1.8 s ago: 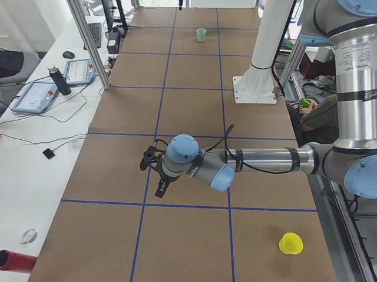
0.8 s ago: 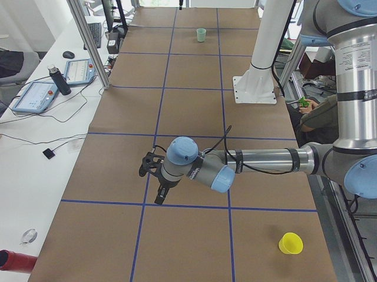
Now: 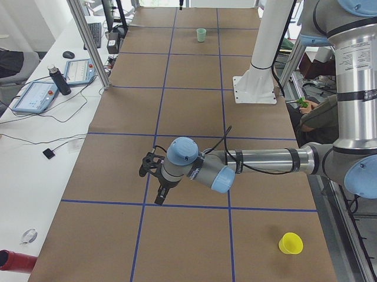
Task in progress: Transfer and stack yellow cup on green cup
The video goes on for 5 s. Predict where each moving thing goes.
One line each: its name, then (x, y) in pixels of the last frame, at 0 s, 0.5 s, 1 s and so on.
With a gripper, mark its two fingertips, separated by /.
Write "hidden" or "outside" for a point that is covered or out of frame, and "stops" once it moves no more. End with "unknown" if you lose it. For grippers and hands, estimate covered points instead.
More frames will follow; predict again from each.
robot's left gripper: (159, 200)/(167, 180) (159, 200)/(167, 181) (164, 205)/(171, 185) (174, 211)/(177, 190) (184, 201)/(181, 181) (191, 188)/(182, 173) (202, 199)/(190, 185) (209, 206)/(194, 195) (224, 207)/(206, 200) (236, 206)/(216, 204) (252, 211)/(232, 214)

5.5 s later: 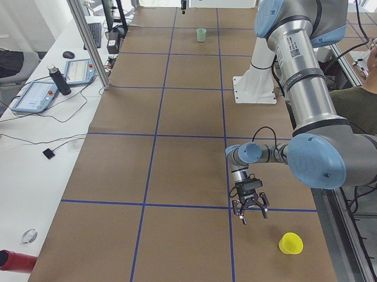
yellow cup: (290, 243) (290, 243) (290, 243) (290, 243) (290, 243) (291, 243) (292, 243) (291, 249) (287, 262) (283, 275) (281, 278)
robot's left gripper: (265, 219)/(246, 225) (279, 222)/(261, 229) (284, 231)/(266, 239) (289, 231)/(272, 240) (293, 233)/(276, 242) (296, 237)/(279, 246) (298, 243)/(281, 250) (300, 253)/(286, 259) (302, 276)/(285, 281) outside outside

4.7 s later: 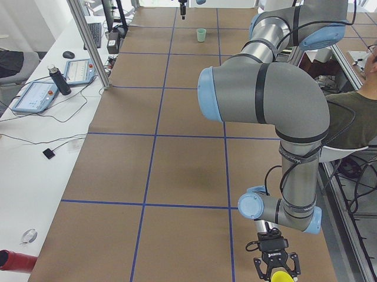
yellow cup: (282, 280) (281, 277) (281, 274) (282, 271) (285, 268) (286, 266) (284, 267) (279, 265) (268, 258) (258, 251) (241, 237)
robot's left gripper: outside outside outside (291, 278)/(273, 279) (295, 273)/(277, 274) (298, 272)/(280, 274) (297, 272)/(279, 274) (288, 272)/(271, 274) (275, 264)/(259, 266) (262, 253)/(247, 254) (248, 245)/(233, 245)

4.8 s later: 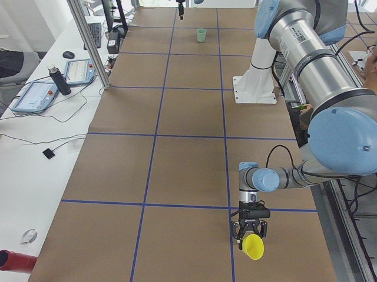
yellow cup: (253, 246) (224, 224) (195, 202) (167, 180) (158, 146) (154, 118) (159, 100) (163, 82) (168, 69) (171, 64) (175, 59)
robot's left gripper: (257, 249)/(241, 250) (222, 233)/(208, 231) (198, 220)/(184, 216) (173, 191)/(162, 184) (154, 153)/(148, 145) (162, 118)/(159, 110) (166, 99)/(165, 91) (165, 82)/(165, 74) (166, 78)/(170, 71) (170, 71)/(175, 65) (172, 67)/(179, 62)
robot's right gripper: (182, 21)/(181, 18) (182, 22)/(181, 18) (182, 23)/(181, 19) (181, 23)/(180, 19) (181, 25)/(180, 21) (178, 29)/(177, 25) (172, 37)/(172, 34) (169, 46)/(169, 43) (167, 51)/(168, 47) (166, 53)/(166, 49) (168, 54)/(168, 51)

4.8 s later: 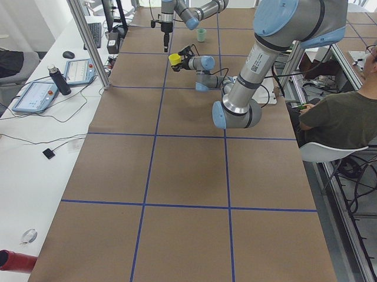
yellow cup: (174, 59) (175, 60) (175, 60) (176, 60) (176, 60) (176, 61) (177, 61) (176, 59) (172, 46) (181, 36) (190, 25)
robot's left gripper: (172, 67)/(178, 62) (172, 67)/(179, 63) (172, 67)/(179, 62) (172, 67)/(179, 63) (173, 67)/(180, 63) (173, 68)/(180, 63) (173, 68)/(180, 63) (173, 68)/(182, 62) (174, 74)/(183, 68) (163, 88)/(171, 80) (149, 103)/(155, 93)
robot's right gripper: (166, 53)/(167, 50) (171, 55)/(171, 52) (176, 59)/(176, 56) (178, 61)/(177, 58) (177, 61)/(177, 59) (177, 61)/(177, 59) (177, 60)/(177, 60) (177, 59)/(177, 59) (172, 46)/(172, 46) (179, 32)/(179, 32) (190, 22)/(190, 22)

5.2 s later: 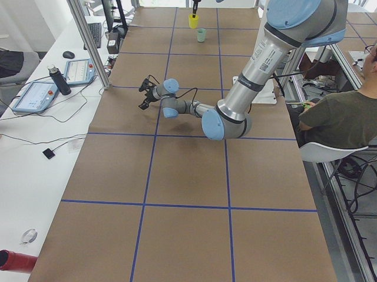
yellow cup: (193, 21) (197, 22) (199, 22) (199, 24) (200, 25) (201, 26) (201, 27) (202, 30) stops
robot's left gripper: (141, 106)/(147, 96) (127, 116)/(133, 104) (126, 127)/(131, 113) (134, 145)/(140, 130) (134, 145)/(140, 131) (129, 151)/(138, 136) (130, 160)/(141, 145) (143, 175)/(153, 158) (148, 177)/(158, 159) (152, 177)/(161, 159) (160, 183)/(168, 164)
robot's right gripper: (193, 20)/(194, 19) (198, 20)/(198, 19) (198, 21)/(199, 20) (199, 23)/(199, 23) (201, 23)/(201, 23) (201, 24)/(201, 24) (200, 25)/(200, 25) (199, 26)/(199, 26) (199, 27)/(199, 25) (197, 26)/(197, 21) (186, 19)/(188, 15)

